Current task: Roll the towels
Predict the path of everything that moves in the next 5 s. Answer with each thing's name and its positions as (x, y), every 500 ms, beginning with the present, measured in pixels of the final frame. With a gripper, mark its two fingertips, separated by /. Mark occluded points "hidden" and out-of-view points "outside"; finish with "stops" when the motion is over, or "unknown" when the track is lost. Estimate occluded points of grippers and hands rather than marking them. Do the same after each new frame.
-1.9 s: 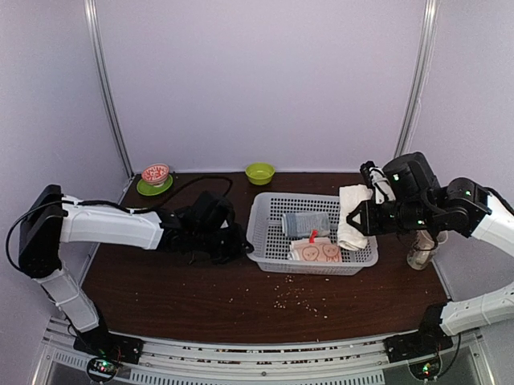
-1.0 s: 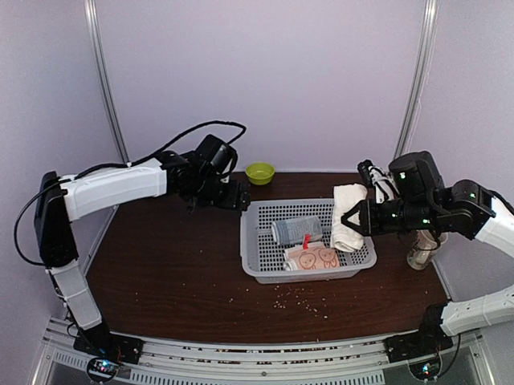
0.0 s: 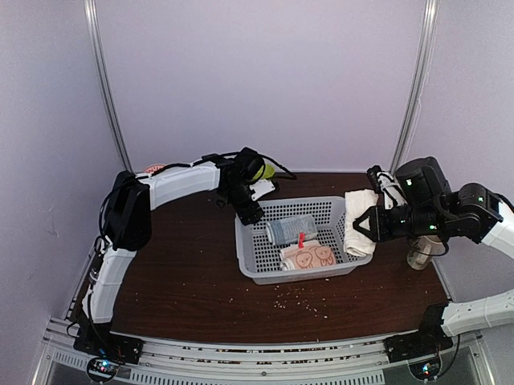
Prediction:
white perforated plastic basket: (302, 240) (294, 235) (286, 231) (279, 227) (279, 226) stops
rolled white towel: (360, 223) (356, 223) (347, 223) (332, 220) (324, 217) (315, 213) (310, 213) (308, 222) (295, 228) (288, 221) (291, 207)
rolled blue towel: (292, 229) (286, 227) (277, 226) (262, 228) (261, 228) (260, 229) stops
rolled orange patterned towel: (308, 256) (307, 252) (304, 245) (297, 233) (296, 231) (294, 228) (292, 227) (289, 227) stops
robot's left gripper: (246, 204)/(257, 222) (247, 211)/(249, 215) (234, 222)/(237, 224) (226, 244)/(231, 244) (227, 259)/(247, 253) (219, 260)/(247, 253) (217, 251)/(243, 245) (226, 250)/(246, 244) (224, 251)/(244, 245) (222, 217)/(241, 211) (224, 212)/(241, 206)
robot's right gripper: (355, 224)/(360, 224) (353, 225)/(358, 225) (343, 225)/(348, 224) (327, 222)/(333, 222) (308, 207)/(313, 208) (307, 201)/(312, 201) (310, 210)/(315, 209) (306, 221)/(311, 220) (292, 226)/(297, 225) (282, 225)/(287, 225) (285, 209)/(290, 209)

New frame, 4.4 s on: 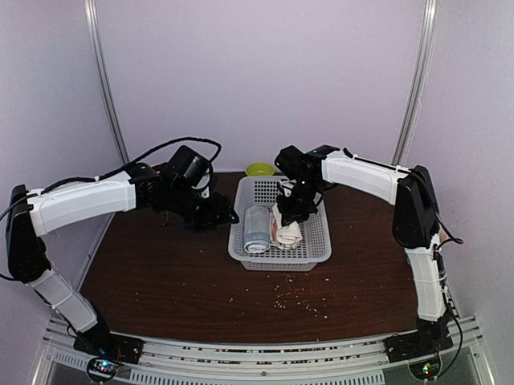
white perforated plastic basket: (280, 223) (280, 223) (280, 223) (282, 223) (284, 224) (287, 222) (291, 221) stops
rolled white towel: (287, 225) (290, 210) (299, 207) (311, 221) (306, 228) (300, 229) (300, 228) (302, 228) stops
robot's left gripper: (218, 227)/(238, 221) (224, 211)/(241, 205) (224, 215)/(240, 209) (229, 218)/(245, 213) (234, 231)/(249, 225) (237, 237)/(251, 233) (254, 224)/(265, 220) (237, 244)/(251, 240) (255, 198)/(261, 195) (283, 221)/(283, 221) (293, 214)/(293, 214)
robot's right gripper: (285, 225)/(290, 224) (282, 218)/(287, 218) (302, 200)/(308, 200) (311, 221)/(316, 220) (305, 229)/(310, 228) (294, 229)/(299, 229) (298, 227)/(303, 227) stops

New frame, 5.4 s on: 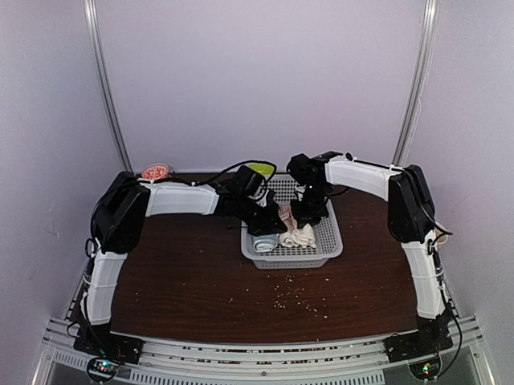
robot's left gripper: (286, 230)/(286, 230) (292, 225)/(292, 225) (285, 238)/(285, 238) (285, 238)/(285, 238) (285, 238)/(285, 238) (285, 237)/(285, 237) (285, 237)/(285, 237) (281, 237)/(284, 235) (278, 227)/(285, 222) (225, 201)/(241, 196) (142, 202)/(170, 194)
robot's right gripper: (300, 228)/(304, 228) (298, 228)/(303, 228) (298, 227)/(303, 227) (307, 218)/(312, 217) (309, 227)/(313, 226) (303, 227)/(317, 226) (304, 207)/(321, 207) (303, 231)/(312, 230) (299, 225)/(313, 224) (314, 181)/(331, 182) (365, 192)/(392, 201)

